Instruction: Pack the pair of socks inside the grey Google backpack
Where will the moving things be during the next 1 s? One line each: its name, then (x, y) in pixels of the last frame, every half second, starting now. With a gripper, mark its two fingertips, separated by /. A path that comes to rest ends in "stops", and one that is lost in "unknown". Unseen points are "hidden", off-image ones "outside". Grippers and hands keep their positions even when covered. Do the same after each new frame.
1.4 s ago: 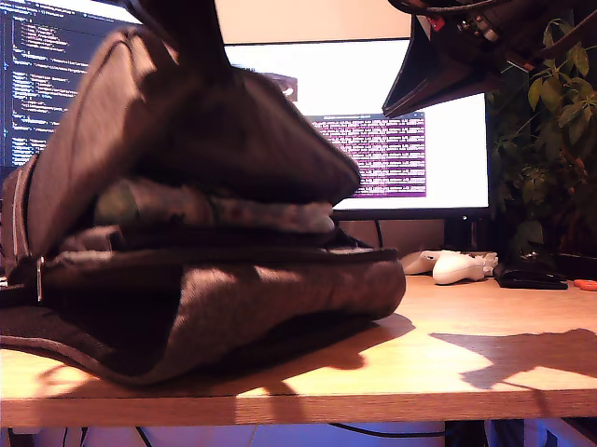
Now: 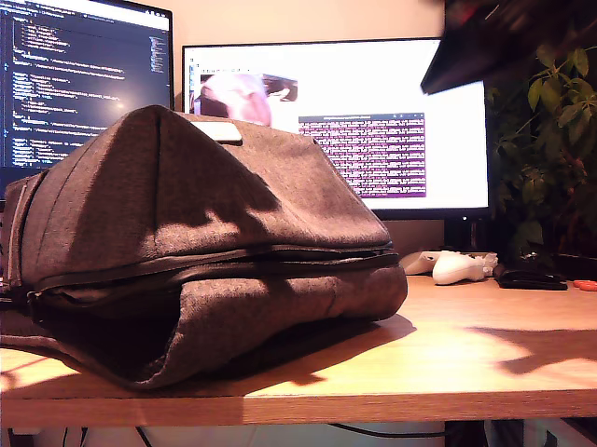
right gripper: (421, 88)/(425, 94) (508, 64)/(513, 72) outside

